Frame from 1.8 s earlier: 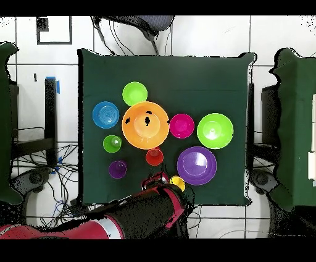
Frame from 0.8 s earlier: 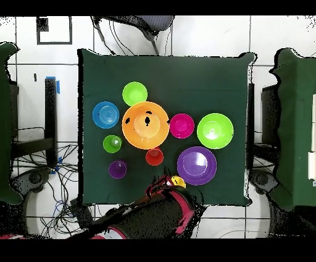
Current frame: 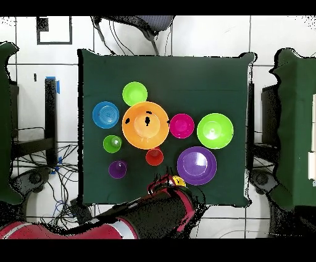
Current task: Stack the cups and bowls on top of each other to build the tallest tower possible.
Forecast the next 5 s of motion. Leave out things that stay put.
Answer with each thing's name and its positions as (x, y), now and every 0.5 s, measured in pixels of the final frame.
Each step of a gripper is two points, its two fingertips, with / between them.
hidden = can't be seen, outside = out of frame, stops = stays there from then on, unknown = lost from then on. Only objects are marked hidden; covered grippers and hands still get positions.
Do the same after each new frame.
robot gripper: (156, 174)/(167, 167) (152, 178)/(163, 171) (146, 178)/(157, 171) (139, 178)/(149, 170) (135, 175)/(146, 167) (141, 169)/(153, 164) (146, 168)/(158, 163) (147, 171)/(159, 165) (147, 175)/(158, 168) (148, 174)/(160, 168) (146, 169)/(157, 163)

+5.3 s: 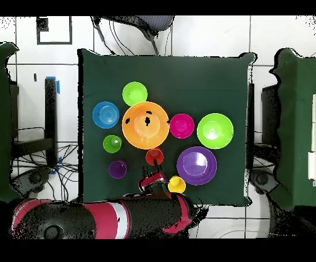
red cup: (155, 156) (155, 156) (156, 157) (156, 158) (157, 159) (158, 160) (158, 160) (162, 163) (165, 164) stops
robot gripper: (144, 166)/(155, 160) (143, 165)/(155, 159) (147, 168)/(159, 162) (148, 171)/(159, 164) (148, 171)/(156, 166) (150, 169)/(154, 167) (151, 170)/(155, 168) (154, 172)/(158, 170) (158, 173)/(162, 171) stops

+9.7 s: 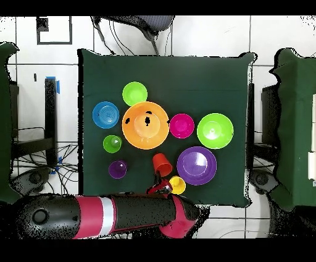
red cup: (162, 165) (164, 170) (166, 174) (171, 175) (173, 176) (173, 177) (173, 177) (174, 177) (174, 177) (173, 177) (169, 175)
yellow cup: (177, 185) (178, 186) (179, 187) (182, 189) (183, 190) (184, 191) (184, 191) (185, 192) (186, 192) (185, 191) (183, 189)
robot gripper: (155, 174)/(159, 172) (157, 179)/(161, 177) (160, 183)/(164, 181) (164, 182)/(168, 180) (166, 184)/(170, 182) (167, 185)/(170, 183) (167, 185)/(171, 184) (167, 186)/(171, 184) (168, 185)/(172, 184) (167, 185)/(171, 183) (163, 183)/(167, 182)

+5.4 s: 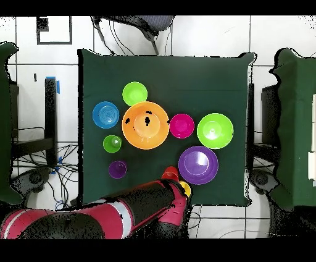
robot gripper: (163, 184)/(167, 182) (163, 184)/(167, 182) (159, 185)/(171, 181) (160, 187)/(172, 183) (160, 190)/(172, 185) (161, 191)/(172, 186) (162, 191)/(174, 185) (165, 191)/(176, 185) (165, 189)/(176, 183) (163, 188)/(174, 181) (161, 187)/(172, 180)

